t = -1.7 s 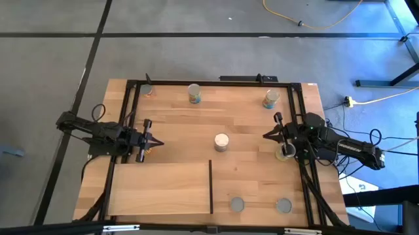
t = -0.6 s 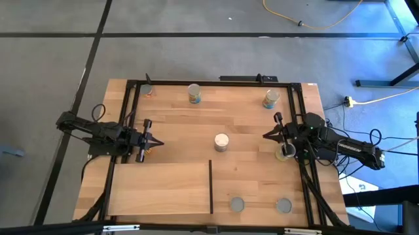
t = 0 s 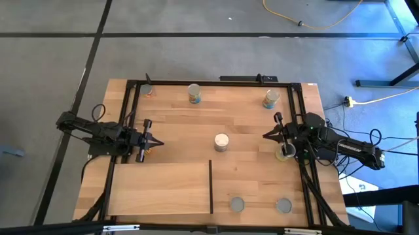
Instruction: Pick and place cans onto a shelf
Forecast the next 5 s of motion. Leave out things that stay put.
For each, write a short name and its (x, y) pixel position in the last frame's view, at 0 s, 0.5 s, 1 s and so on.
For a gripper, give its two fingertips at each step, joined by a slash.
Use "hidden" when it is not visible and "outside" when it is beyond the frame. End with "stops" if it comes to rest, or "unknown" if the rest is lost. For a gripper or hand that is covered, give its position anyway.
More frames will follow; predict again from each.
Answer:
robot's left gripper: (164, 144)/(164, 144) (164, 144)/(164, 144) (164, 143)/(164, 143) (162, 126)/(162, 126) (168, 108)/(168, 108) (173, 108)/(173, 108) (173, 107)/(173, 107) (173, 103)/(174, 103) (179, 99)/(181, 101) (189, 82)/(191, 83) (196, 94)/(197, 96)
robot's right gripper: (263, 137)/(262, 136) (263, 137)/(262, 136) (263, 137)/(262, 136) (263, 137)/(262, 136) (263, 137)/(262, 136) (263, 136)/(262, 135) (268, 121)/(268, 120) (268, 112)/(268, 112) (262, 101)/(262, 100) (254, 94)/(254, 94) (251, 94)/(251, 94)

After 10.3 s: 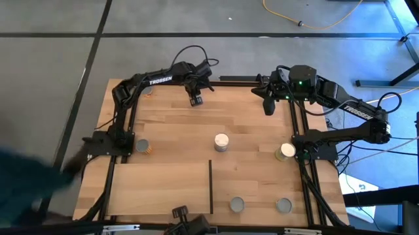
tall can with blue label: hidden (195, 95) (200, 95) (199, 104) (197, 114) (188, 142) (168, 172) (144, 185) (139, 189) (140, 186) (138, 182)
robot's left gripper: (195, 95)/(195, 95) (195, 100)/(195, 100) (200, 94)/(200, 94) (194, 99)/(194, 99) (191, 113)/(191, 113) (182, 145)/(182, 145) (161, 173)/(161, 173) (140, 186)/(140, 186) (136, 190)/(136, 190) stops

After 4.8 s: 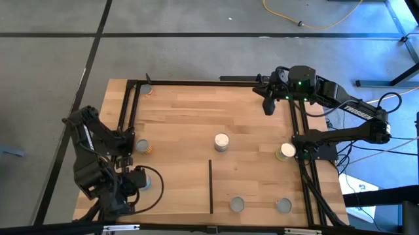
robot's left gripper: (137, 188)/(137, 188) (136, 189)/(136, 189) (136, 188)/(136, 191) (135, 189)/(135, 192) (145, 184)/(145, 185) (158, 170)/(158, 170) (158, 164)/(158, 164) (138, 156)/(138, 156) (133, 161)/(133, 161) (138, 167)/(138, 167) (135, 176)/(135, 176)

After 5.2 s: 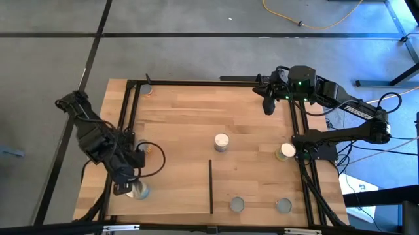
tall can with blue label: (137, 190) (137, 191) (137, 191) hidden hidden hidden (126, 194) (126, 195) stops
robot's left gripper: (134, 179)/(134, 179) (136, 175)/(136, 175) (144, 188)/(144, 188) (150, 190)/(150, 190) (143, 192)/(143, 192) (136, 195)/(136, 195) (140, 180)/(140, 180) (132, 180)/(132, 180) (128, 182)/(128, 182) stops
robot's right gripper: (252, 90)/(252, 90) (250, 90)/(250, 90) (243, 93)/(243, 93) (239, 93)/(239, 93) stops

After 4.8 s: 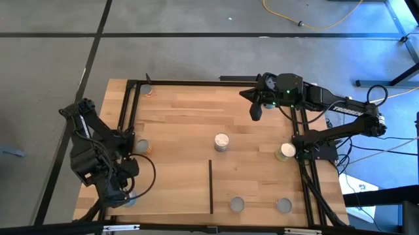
robot's left gripper: (124, 185)/(124, 185) (136, 178)/(136, 178) (161, 145)/(161, 145) (166, 120)/(166, 120) stops
robot's right gripper: (239, 94)/(239, 93) (239, 94)/(239, 93) (252, 93)/(252, 93) (260, 101)/(260, 100) (246, 112)/(246, 109) (233, 121)/(233, 118) (224, 129)/(224, 127) (221, 135)/(221, 132) stops

